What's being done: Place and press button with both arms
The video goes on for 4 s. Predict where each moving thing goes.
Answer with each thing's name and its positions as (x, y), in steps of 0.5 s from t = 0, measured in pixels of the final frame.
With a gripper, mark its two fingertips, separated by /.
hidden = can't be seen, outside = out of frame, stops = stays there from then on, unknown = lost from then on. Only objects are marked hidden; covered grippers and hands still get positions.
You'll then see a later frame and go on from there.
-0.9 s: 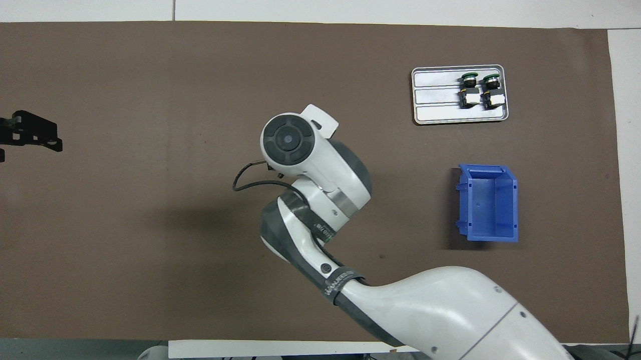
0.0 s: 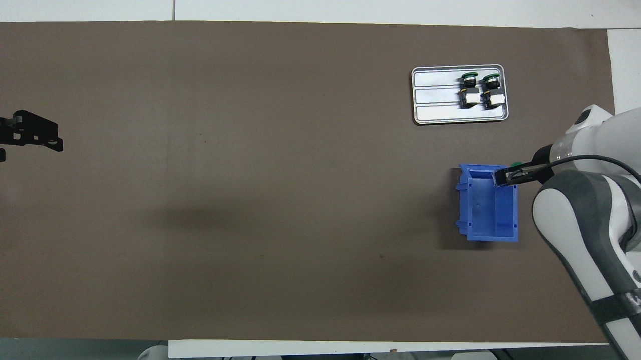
green push button: (516, 170) (498, 183) (492, 188) stops
robot's right gripper: (515, 179)/(501, 181) (499, 191)/(486, 192) (493, 197)/(480, 198) (496, 197)/(477, 199) (499, 197)/(478, 199) (515, 191)/(489, 193) (608, 157)/(556, 156) outside/(604, 144) outside/(604, 148)

